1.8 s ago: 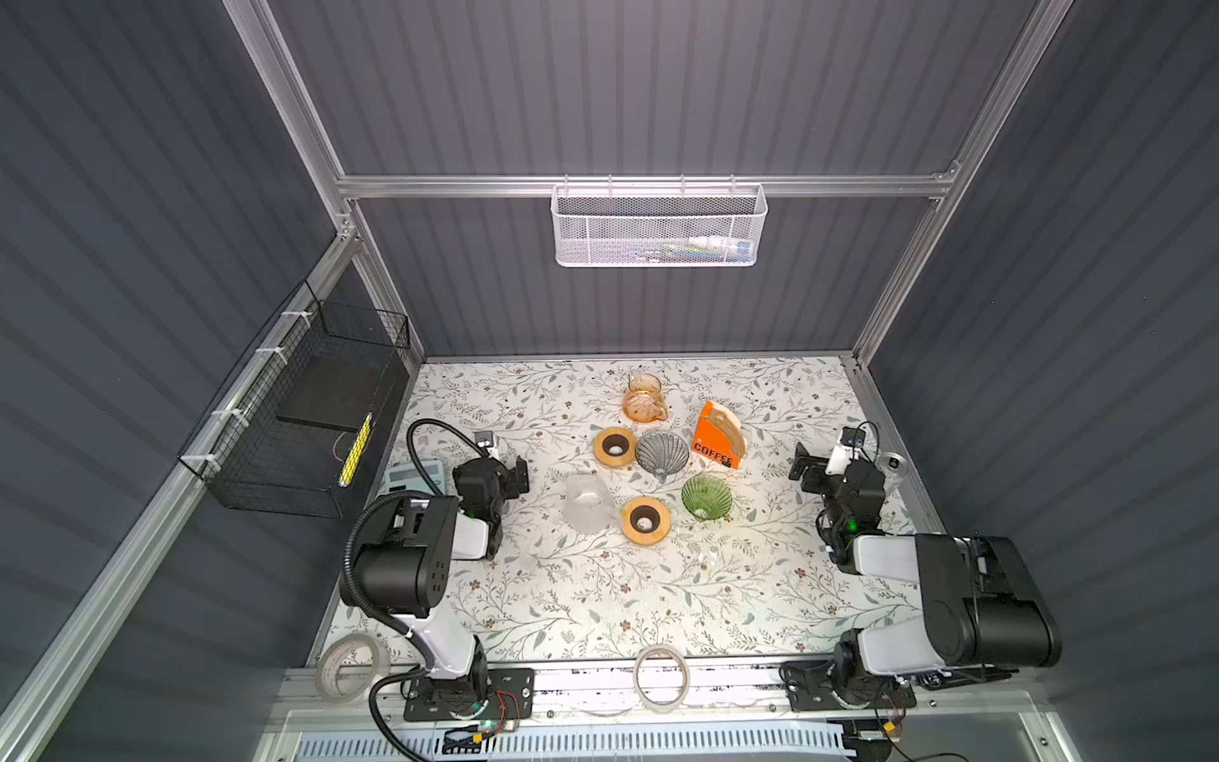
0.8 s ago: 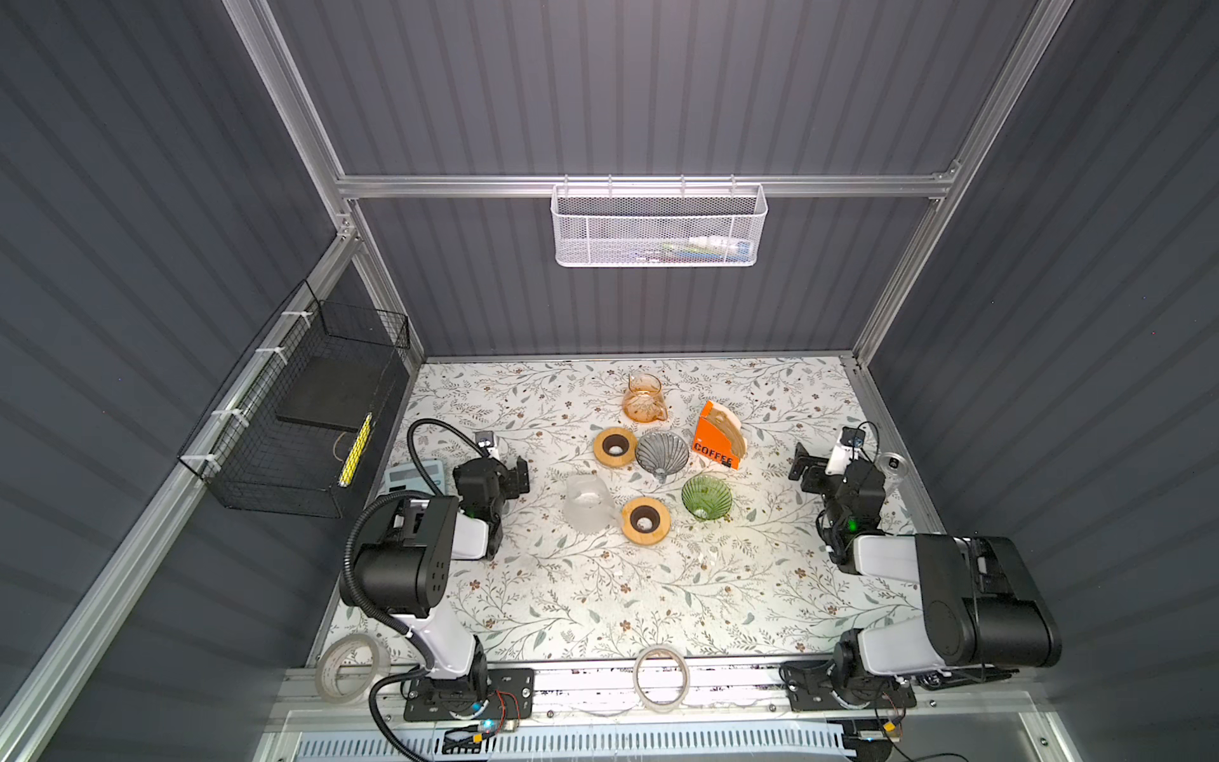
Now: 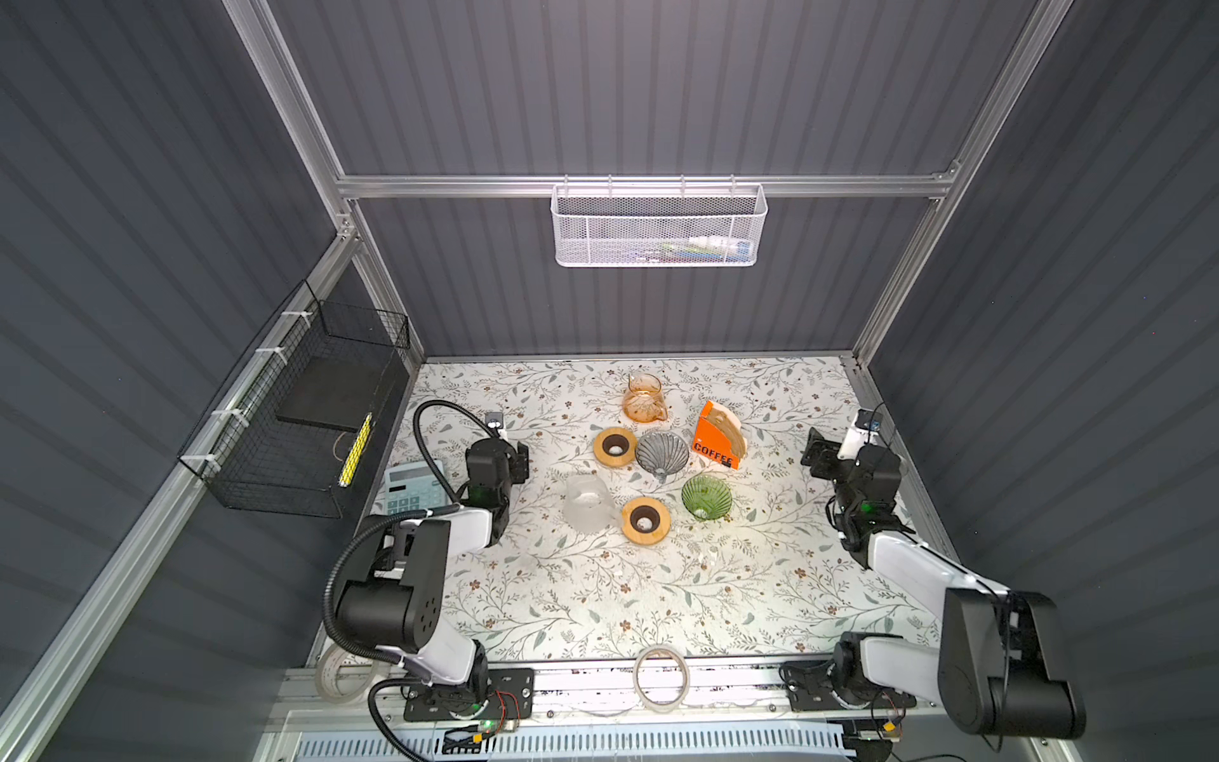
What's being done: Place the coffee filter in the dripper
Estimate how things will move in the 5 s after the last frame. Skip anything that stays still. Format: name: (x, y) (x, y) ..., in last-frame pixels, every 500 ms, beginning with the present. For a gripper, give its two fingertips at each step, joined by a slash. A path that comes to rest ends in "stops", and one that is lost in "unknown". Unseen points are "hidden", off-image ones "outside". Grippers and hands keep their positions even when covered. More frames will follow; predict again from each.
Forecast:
robot's left gripper: (484, 448)/(517, 447) (506, 417)/(537, 416) (519, 406)/(550, 401) (529, 408)/(560, 403) (533, 406)/(564, 401) (534, 406)/(564, 401) (535, 407)/(565, 402) (535, 409)/(566, 405) (535, 407)/(567, 403) stops
robot's right gripper: (810, 433)/(852, 441) (776, 394)/(813, 396) (686, 381)/(713, 376) (657, 396)/(680, 391) (650, 406)/(669, 402) (651, 410)/(666, 407) (651, 410)/(663, 407) (651, 410)/(663, 408) (654, 408)/(659, 407) (649, 409)/(654, 407) (640, 405)/(645, 402)

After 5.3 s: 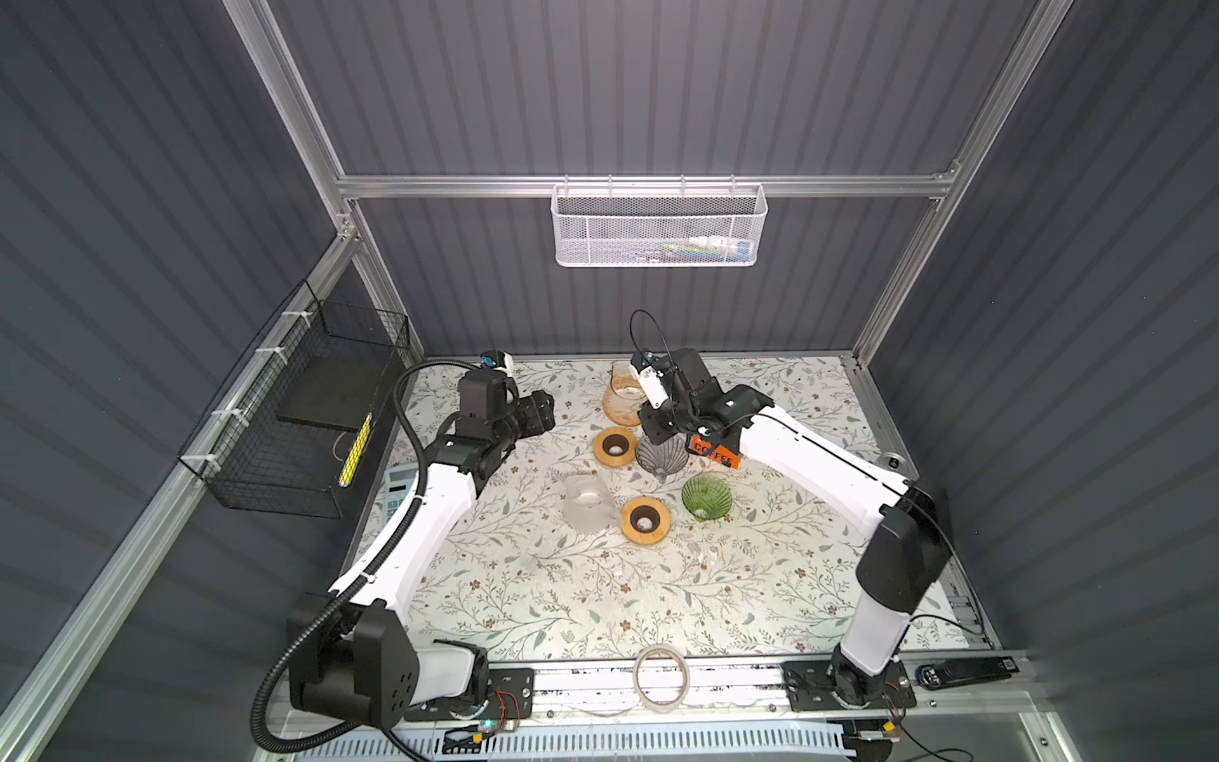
orange glass pitcher: (625, 396) (617, 482) (584, 564) (564, 594) stops
robot's left gripper: (520, 407)/(552, 399) (499, 435)/(533, 424) (493, 459)/(529, 448) (490, 460)/(528, 450) stops
robot's right gripper: (642, 414)/(647, 411) (644, 495)/(649, 491) (611, 581)/(615, 575) (591, 604)/(595, 597) (585, 612)/(588, 605) (580, 615)/(583, 608) (577, 617)/(586, 600) (582, 606)/(592, 587) (588, 586)/(602, 562) (630, 532)/(647, 515) (635, 543)/(652, 525)

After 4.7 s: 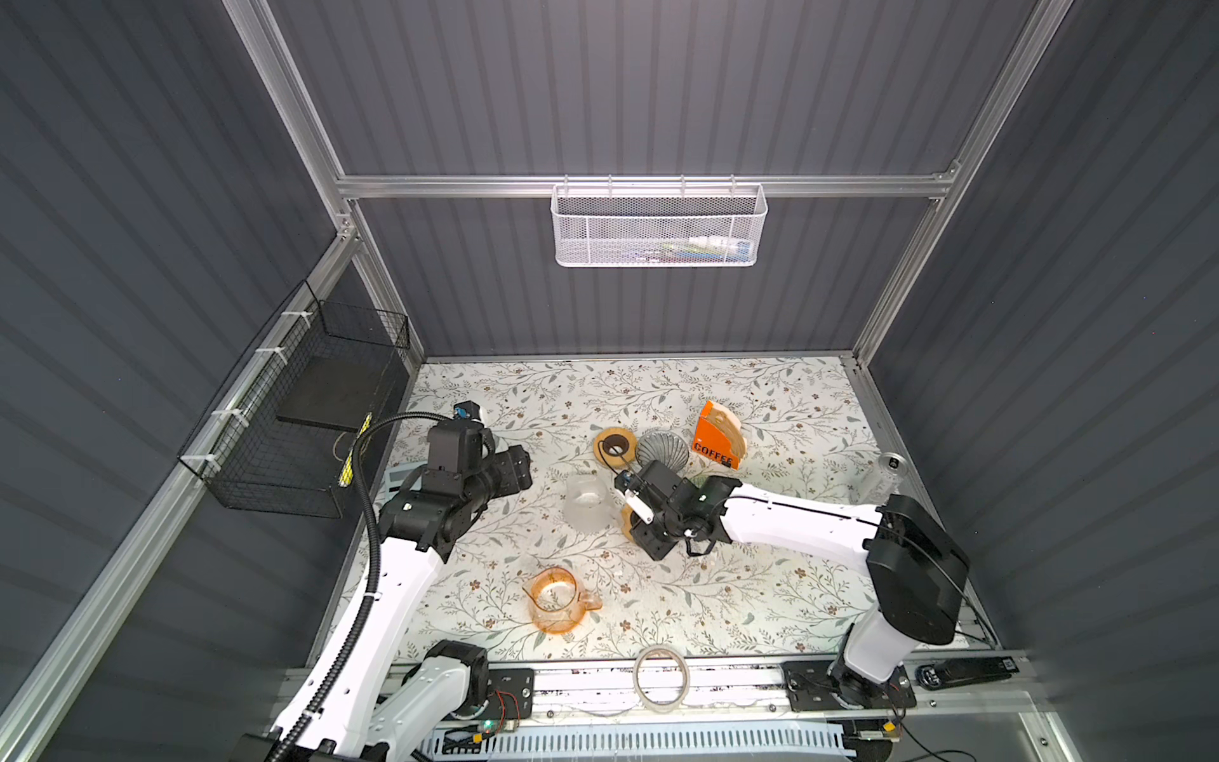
robot's right gripper: (637, 542)/(654, 524) (631, 542)/(648, 523) (630, 543)/(645, 525) (630, 542)/(643, 527) (631, 542)/(641, 529) (630, 546)/(643, 529) (631, 545)/(644, 529) (634, 542)/(644, 530) (636, 538)/(646, 525) (626, 533)/(637, 519) (583, 564)/(592, 546)

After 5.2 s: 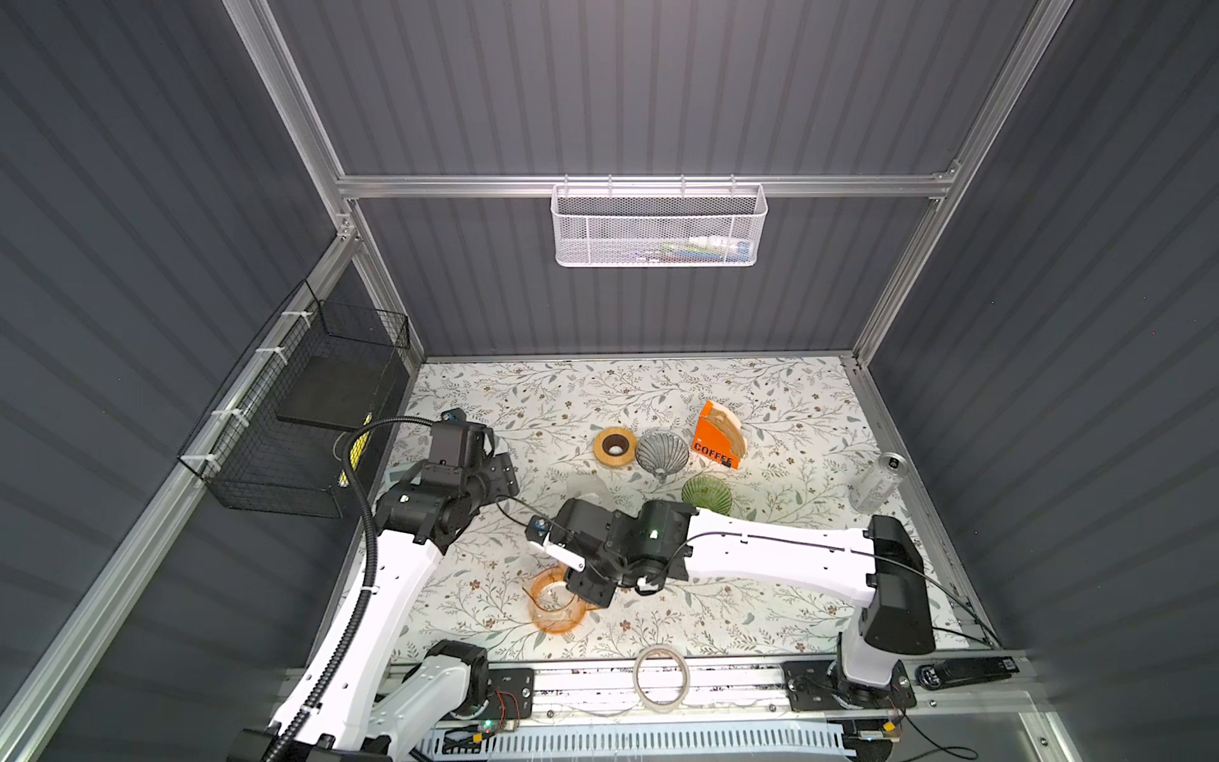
robot's left gripper: (467, 481)/(508, 469) (456, 486)/(500, 474) (455, 486)/(500, 475) (455, 486)/(500, 475) (454, 487)/(499, 476) (454, 487)/(500, 476) (468, 477)/(512, 468) (496, 453)/(536, 446) (522, 434)/(556, 428) (527, 433)/(560, 426) (526, 443)/(559, 436)
robot's right gripper: (572, 582)/(581, 564) (552, 607)/(559, 588) (545, 612)/(552, 593) (545, 614)/(552, 594) (541, 613)/(549, 588) (542, 603)/(553, 577) (567, 558)/(583, 536) (655, 509)/(676, 497) (715, 497)/(740, 495) (723, 496)/(747, 498) (716, 500)/(737, 502)

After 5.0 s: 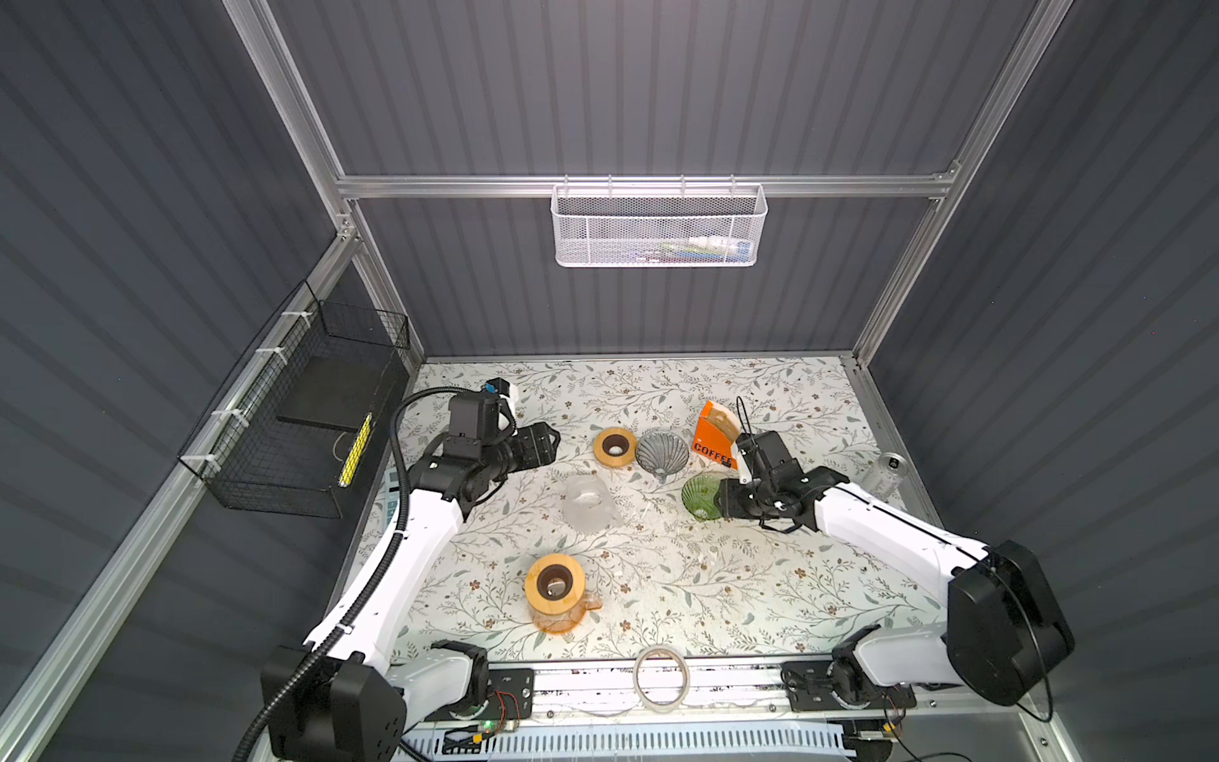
green ribbed dripper: (707, 497) (707, 497) (700, 497) (696, 492) (688, 486) (619, 518) (570, 554) (558, 570) stops
robot's left gripper: (526, 443)/(559, 436) (524, 444)/(557, 437) (521, 448)/(555, 441) (516, 453)/(550, 446) (505, 472)/(540, 464) (493, 508)/(528, 497) (487, 542)/(523, 531) (495, 551)/(528, 540) (507, 560)/(535, 549) (512, 560)/(537, 550) (518, 562)/(536, 555)
robot's right gripper: (715, 501)/(736, 502) (714, 500)/(728, 501) (715, 499)/(722, 499) (715, 497)/(716, 497) (705, 484)/(707, 484) (638, 506)/(639, 506) (584, 539)/(586, 538) (573, 555)/(575, 554) stops

